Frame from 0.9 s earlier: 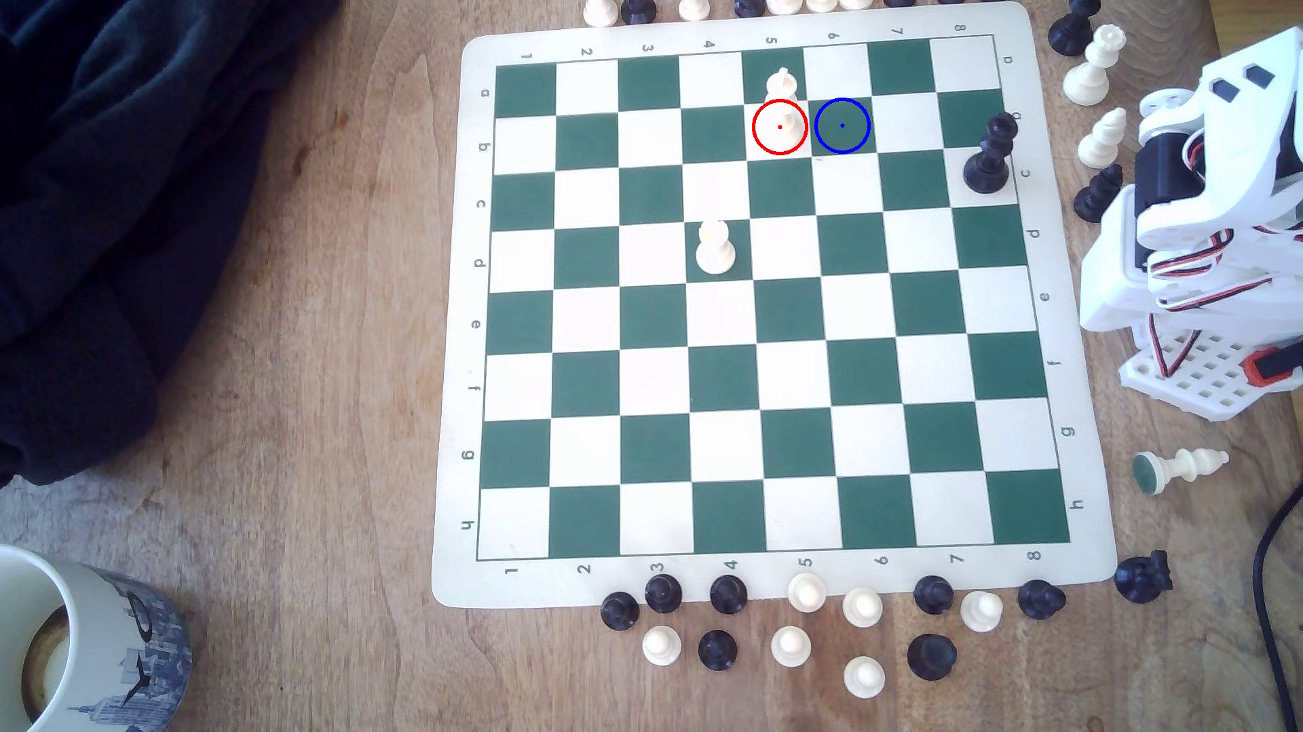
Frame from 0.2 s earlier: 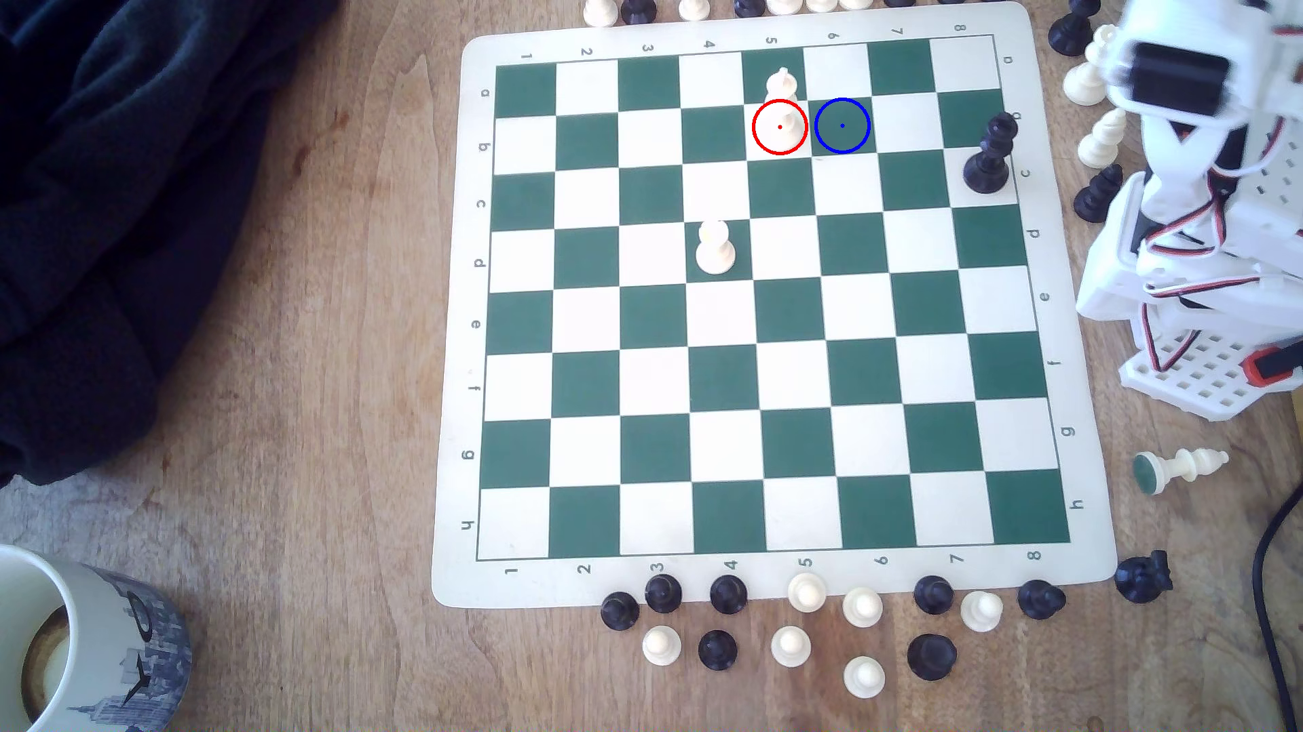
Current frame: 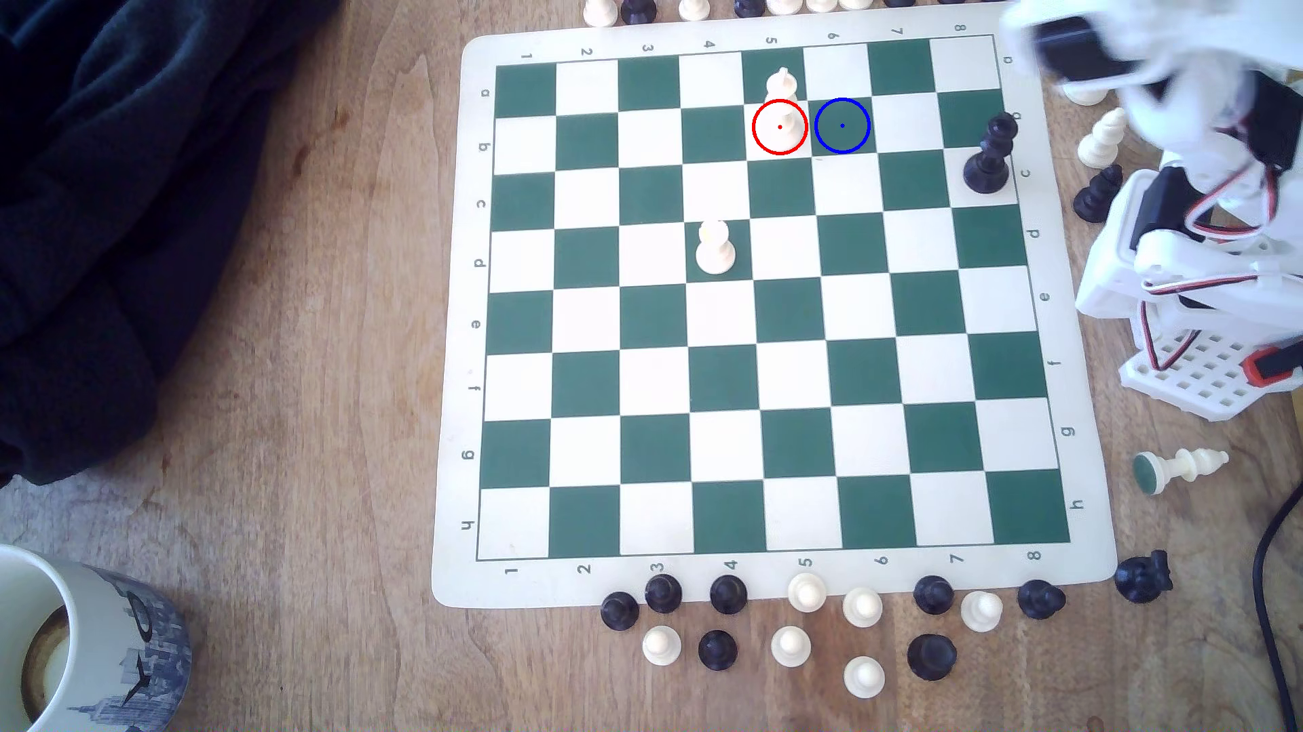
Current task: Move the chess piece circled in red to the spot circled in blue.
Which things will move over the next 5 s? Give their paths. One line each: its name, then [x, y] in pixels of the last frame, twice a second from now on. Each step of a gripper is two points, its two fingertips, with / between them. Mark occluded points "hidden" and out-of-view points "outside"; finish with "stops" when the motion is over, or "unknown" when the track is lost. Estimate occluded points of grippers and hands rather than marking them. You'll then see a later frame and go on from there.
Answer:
white chess king: [780, 110] [780, 110] [780, 110] [780, 110] [780, 110] [780, 110] [780, 110] [780, 110] [780, 109] [792, 104] [822, 94]
gripper: outside outside [819, 42]/[836, 20] [792, 76]/[818, 45] [777, 102]/[801, 73] [773, 103]/[797, 75] [753, 113]/[773, 89] [749, 108]/[766, 87] [756, 113]/[773, 92] [761, 115]/[772, 102] [775, 84]/[785, 70]

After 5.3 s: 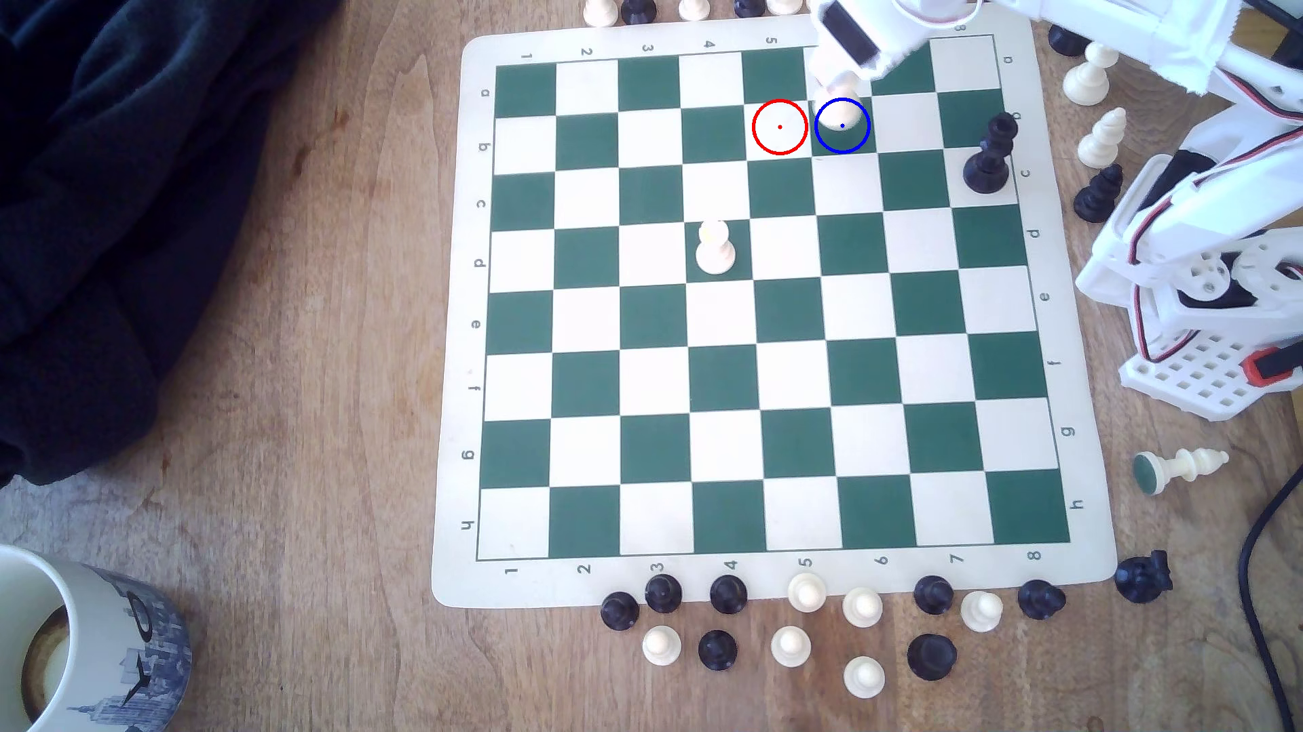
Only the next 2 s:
gripper: [823, 87]/[834, 74] [822, 94]/[832, 81] [822, 101]/[833, 89] [827, 107]/[858, 72] [764, 45]/[785, 16]

